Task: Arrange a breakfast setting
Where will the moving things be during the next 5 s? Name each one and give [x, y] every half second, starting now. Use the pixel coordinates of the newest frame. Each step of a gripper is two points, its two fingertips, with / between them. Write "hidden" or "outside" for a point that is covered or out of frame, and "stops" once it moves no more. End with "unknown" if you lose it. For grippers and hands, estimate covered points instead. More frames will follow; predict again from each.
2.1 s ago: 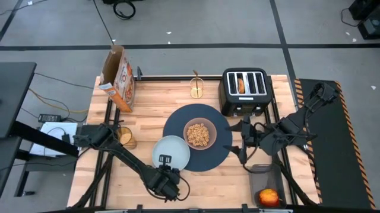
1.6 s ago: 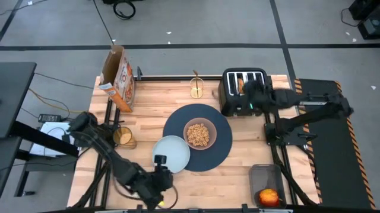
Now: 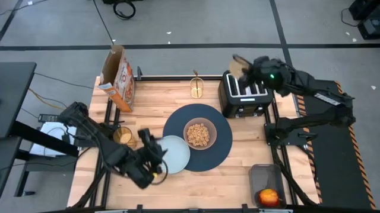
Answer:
toasted bagel half: [238, 67] [207, 121] [194, 125] [193, 120] [187, 123] [177, 137] [172, 146] [170, 151] [170, 154] stops
left gripper: [162, 138]/[167, 150] [170, 125]/[173, 140] [183, 125]/[188, 137] [187, 123]/[189, 126] [182, 124]/[183, 126] [172, 134]/[174, 137] [169, 143]/[171, 145] [168, 148]/[170, 151] [169, 147]/[168, 151] [170, 140]/[166, 148] [176, 127]/[176, 134]
right gripper: [240, 69]/[240, 74] [213, 121]/[213, 124] [204, 120]/[201, 127] [204, 117]/[200, 122] [211, 104]/[210, 118] [206, 107]/[205, 123] [205, 108]/[203, 124] [205, 108]/[203, 123] [205, 109]/[203, 125] [208, 109]/[205, 125] [220, 115]/[217, 129]

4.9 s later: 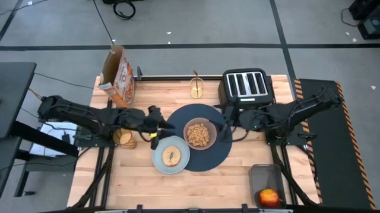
red apple: [268, 198] [268, 198] hidden hidden hidden hidden [264, 177] hidden hidden hidden hidden
left gripper: [175, 127]/[175, 134] [178, 128]/[179, 136] [178, 128]/[179, 136] [178, 128]/[179, 136] [178, 128]/[179, 136] [178, 128]/[179, 136] [178, 129]/[179, 136] [178, 129]/[179, 137] [178, 129]/[178, 137] [178, 130]/[178, 139] [187, 141]/[187, 154]
right gripper: [213, 106]/[209, 121] [246, 151]/[247, 165] [256, 175]/[266, 182] [258, 184]/[274, 187] [257, 178]/[273, 181] [256, 176]/[272, 180] [256, 175]/[272, 179] [256, 174]/[271, 179] [255, 173]/[271, 179] [255, 174]/[271, 180] [236, 161]/[247, 172]

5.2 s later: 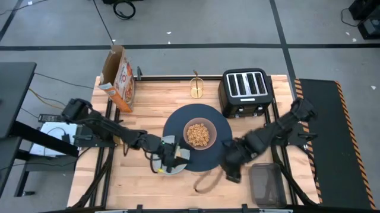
red apple: hidden [212, 150] [210, 149] [210, 147] [209, 147] [205, 146] [202, 146] [199, 145] [193, 138] [190, 138] [186, 139]
left gripper: [194, 149]/[192, 162] [204, 142]/[202, 153] [206, 141]/[203, 154] [209, 141]/[206, 155] [209, 140]/[206, 155] [207, 139]/[204, 155] [204, 137]/[200, 154] [201, 136]/[197, 154] [195, 129]/[191, 149] [191, 129]/[187, 149] [187, 128]/[184, 150]
right gripper: [224, 151]/[231, 166] [210, 143]/[214, 157] [208, 142]/[212, 156] [208, 140]/[212, 154] [207, 140]/[211, 154] [205, 138]/[209, 153] [210, 135]/[212, 152] [215, 132]/[215, 152] [210, 135]/[210, 154] [204, 138]/[203, 151] [198, 141]/[197, 147]

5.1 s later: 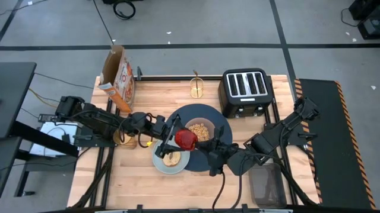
red apple: [186, 139] [189, 140] [196, 138] [198, 140] [199, 141] [199, 142] [200, 141] [200, 139] [201, 139] [202, 140] [203, 141]
left gripper: [186, 128]/[183, 150] [192, 130]/[187, 150] [198, 129]/[194, 148] [199, 131]/[196, 149] [200, 132]/[197, 150] [201, 132]/[197, 152] [201, 132]/[197, 151] stops
right gripper: [197, 142]/[195, 146] [200, 142]/[198, 146] [204, 135]/[203, 142] [206, 136]/[205, 143] [208, 139]/[207, 144] [210, 141]/[209, 145] [210, 141]/[209, 144] [208, 139]/[207, 142] [207, 138]/[206, 141] stops

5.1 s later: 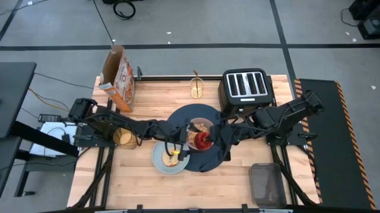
red apple: [204, 141] [203, 141] [203, 139] [193, 125] [183, 110] [180, 103] [180, 104] [179, 106] [177, 108] [180, 110] [179, 111]
left gripper: [202, 132]/[200, 151] [207, 131]/[204, 150] [207, 130]/[204, 149] [196, 116]/[196, 132] [185, 101]/[189, 116] [182, 95]/[188, 108] [182, 96]/[188, 109] [181, 98]/[186, 111] [179, 101]/[184, 113] [182, 103]/[187, 115] [182, 102]/[188, 115]
right gripper: [204, 137]/[203, 140] [205, 137]/[204, 140] [204, 135]/[203, 138] [205, 134]/[205, 140] [206, 132]/[206, 142] stops

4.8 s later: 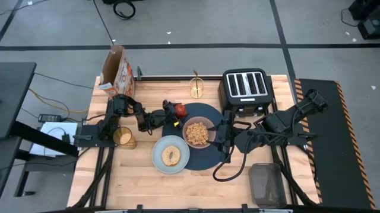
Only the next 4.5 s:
left gripper: [182, 103]/[187, 115] [182, 102]/[188, 115] [181, 98]/[188, 111] [177, 98]/[174, 120] [174, 109]/[173, 130] [170, 121]/[172, 141] [168, 131]/[172, 149] stops
right gripper: [207, 129]/[206, 141] [207, 133]/[207, 146] [208, 136]/[209, 148] [211, 133]/[210, 146] [204, 115]/[206, 124] [198, 98]/[201, 102] [192, 85]/[197, 85] [192, 85]/[196, 85] stops

